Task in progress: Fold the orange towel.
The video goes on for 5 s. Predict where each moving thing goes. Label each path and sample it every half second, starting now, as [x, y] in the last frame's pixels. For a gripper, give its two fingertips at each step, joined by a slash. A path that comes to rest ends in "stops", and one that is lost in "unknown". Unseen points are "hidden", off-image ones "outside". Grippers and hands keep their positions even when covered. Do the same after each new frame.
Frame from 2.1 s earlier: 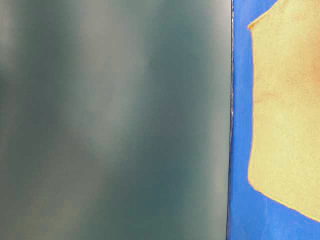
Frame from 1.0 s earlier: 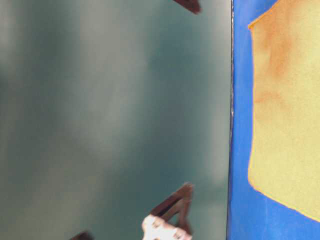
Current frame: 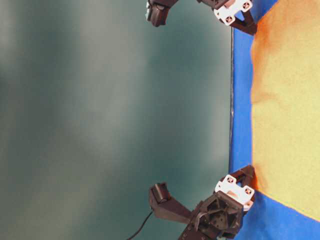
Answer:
orange towel: [289, 109] [286, 108] [283, 108] [282, 107] [294, 107] [304, 110] stops
robot's left gripper: [248, 171]/[251, 166] [250, 169]/[251, 168] [220, 169]/[220, 167] [227, 177]/[228, 176] [262, 203]/[264, 204] [297, 223]/[299, 225] [311, 211]/[315, 213] [264, 204]/[283, 213] [252, 193]/[273, 199] [277, 189]/[301, 192] [289, 192]/[297, 193]
robot's right gripper: [255, 32]/[251, 26] [251, 33]/[248, 28] [228, 30]/[225, 25] [234, 24]/[231, 20] outside outside outside outside outside [297, 1]/[277, 0] outside

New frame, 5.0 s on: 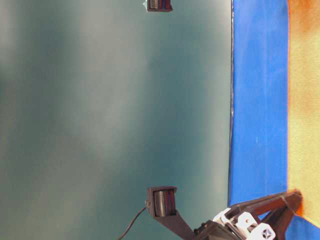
orange towel: [304, 107] [296, 111] [267, 113] [243, 106] [243, 96] [251, 65] [245, 45] [249, 33] [270, 59] [286, 79] [286, 78]
robot's left gripper: [288, 192]/[298, 193] [281, 192]/[283, 192] [207, 188]/[208, 188] [180, 187]/[181, 188] [166, 150]/[167, 151] [175, 54]/[176, 53] [187, 1]/outside outside [262, 24]/[265, 23] [286, 95]/[288, 95] [295, 91]/[316, 90]
robot's right gripper: outside outside/[278, 0] outside outside [181, 15]/[179, 14] [172, 70]/[170, 66] [170, 86]/[168, 82] [177, 60]/[174, 56] [203, 86]/[198, 82] [208, 110]/[203, 105] [213, 114]/[197, 103]

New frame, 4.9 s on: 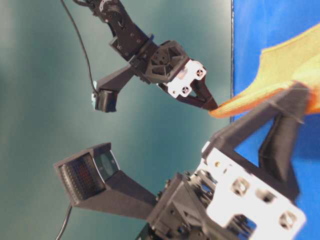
orange towel: [285, 76] [289, 87] [289, 96] [289, 96] [289, 96] [289, 96] [289, 96] [289, 96] [289, 96] [283, 94] [275, 93]
robot's left gripper: [293, 88]/[301, 87] [286, 129]/outside [206, 181]/[214, 202] [145, 227]/[139, 237] [156, 221]/[151, 228] [194, 155]/[198, 140] [249, 143]/[259, 124] [254, 140]/[260, 129] [256, 132]/[258, 131] [240, 125]/[241, 123] [227, 127]/[229, 126]
robot's right gripper: [212, 113]/[199, 104] [214, 112]/[198, 101] [207, 76]/[191, 69] [158, 17]/[157, 20] [162, 20]/[162, 21] [198, 59]/[193, 47] [250, 70]/[239, 55] [267, 67]/[259, 58] [266, 66]/[262, 60] [251, 65]/[248, 60] [231, 64]/[229, 58]

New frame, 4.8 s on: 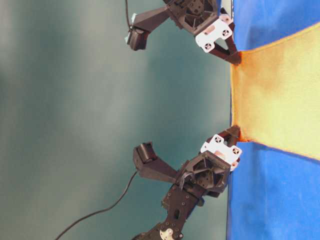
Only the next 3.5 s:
orange towel: [279, 94] [269, 93] [265, 92] [285, 91] [300, 90] [300, 93] stops
robot's left gripper: [232, 127]/[233, 126] [204, 127]/[205, 125] [202, 131]/[203, 130] [259, 143]/[262, 143] [309, 148]/[313, 149] [313, 146]/outside [249, 151]/[281, 161] [177, 204]/[192, 226]
robot's right gripper: [235, 64]/[232, 58] [210, 66]/[208, 60] [211, 49]/[209, 46] [262, 33]/[256, 34] [301, 33]/[293, 33] outside/[300, 35] [283, 30]/[264, 36] outside

